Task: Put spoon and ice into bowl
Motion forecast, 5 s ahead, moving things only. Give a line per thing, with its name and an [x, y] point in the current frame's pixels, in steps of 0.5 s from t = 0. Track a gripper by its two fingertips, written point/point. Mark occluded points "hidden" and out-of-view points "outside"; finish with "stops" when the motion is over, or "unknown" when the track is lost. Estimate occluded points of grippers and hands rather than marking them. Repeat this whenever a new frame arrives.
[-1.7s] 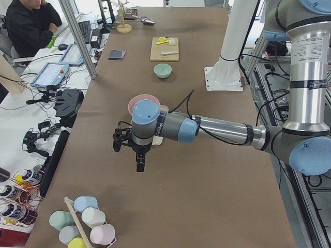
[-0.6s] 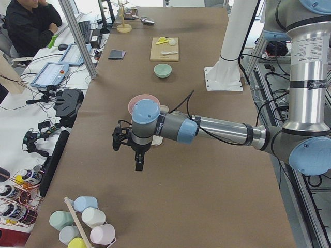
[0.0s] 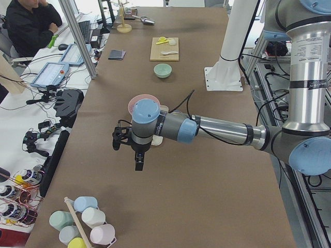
robot's left gripper: [138, 168]/[139, 150] [138, 166]/[140, 148] [135, 159]/[137, 141] [126, 136]/[133, 120] [127, 118]/[132, 102] [129, 111]/[133, 97] [137, 106]/[138, 94] [143, 103]/[143, 92] [144, 104]/[144, 96] [144, 106]/[144, 99] [144, 108]/[144, 102]

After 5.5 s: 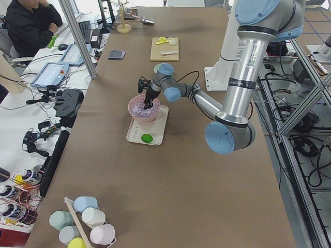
robot's left gripper: [145, 109]/[145, 103] [146, 110]/[146, 106] [146, 110]/[146, 107] [147, 107]/[147, 107] [146, 106]/[147, 103] [146, 112]/[147, 104] [147, 112]/[148, 107] stops

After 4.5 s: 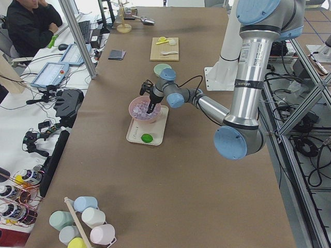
robot's left gripper: [148, 113]/[149, 109] [148, 113]/[149, 109] [148, 113]/[150, 109] [148, 113]/[150, 110] [149, 111]/[149, 111] [149, 110]/[149, 110] [149, 109]/[149, 109] [145, 111]/[147, 106] [136, 109]/[138, 104] [133, 110]/[136, 105] [133, 112]/[135, 106]

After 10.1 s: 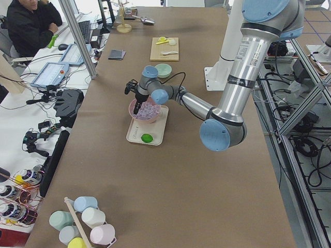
clear ice cube: [144, 115] [144, 115] [144, 115] [144, 115] [144, 115] [144, 115] [144, 115] [144, 115] [143, 114] [140, 109] [139, 98]
robot's left gripper: [135, 114]/[138, 108] [136, 114]/[138, 108] [137, 112]/[137, 112] [138, 110]/[138, 109] [139, 109]/[142, 103] [142, 112]/[145, 103] [144, 116]/[147, 106] [143, 118]/[147, 108] [144, 115]/[147, 107] [144, 111]/[147, 102] [135, 99]/[138, 89]

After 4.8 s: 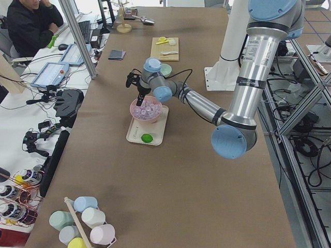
clear ice cube: [139, 105] [140, 84] [143, 67] [153, 65] [158, 65] [160, 68] [161, 70] [162, 73] stops
robot's left gripper: [138, 105]/[141, 96] [132, 82]/[135, 73] [143, 66]/[144, 57] [154, 63]/[154, 55] [155, 68]/[156, 60] [158, 68]/[158, 60] [159, 68]/[159, 59] [160, 60]/[161, 51] [152, 58]/[156, 50] [150, 60]/[154, 51] [150, 60]/[154, 52]
robot's right gripper: [161, 5]/[162, 3] [160, 4]/[161, 2] [160, 4]/[161, 3] [160, 13]/[162, 9] [163, 24]/[164, 20] [165, 31]/[166, 26] [167, 36]/[167, 31] [170, 43]/[170, 38] [169, 51]/[169, 45] [170, 52]/[169, 47] [171, 54]/[170, 49]

